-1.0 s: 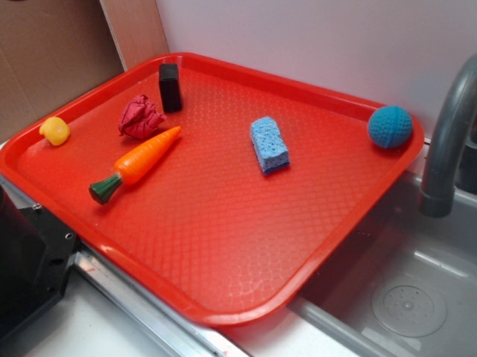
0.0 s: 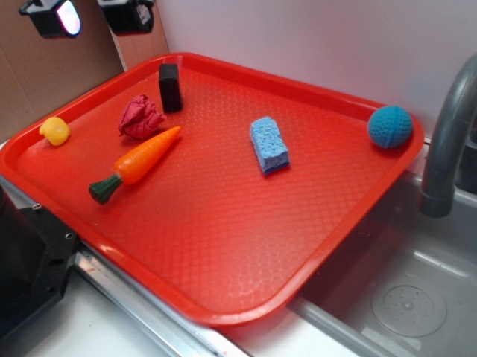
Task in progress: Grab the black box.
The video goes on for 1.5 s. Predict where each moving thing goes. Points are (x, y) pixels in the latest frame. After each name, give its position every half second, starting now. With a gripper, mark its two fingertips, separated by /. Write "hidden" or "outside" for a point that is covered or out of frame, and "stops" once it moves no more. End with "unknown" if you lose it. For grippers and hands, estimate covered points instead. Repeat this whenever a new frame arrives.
robot's right gripper: (81, 39)/(138, 35) (81, 39)/(138, 34) (139, 75)/(191, 67) (155, 98)/(202, 90)

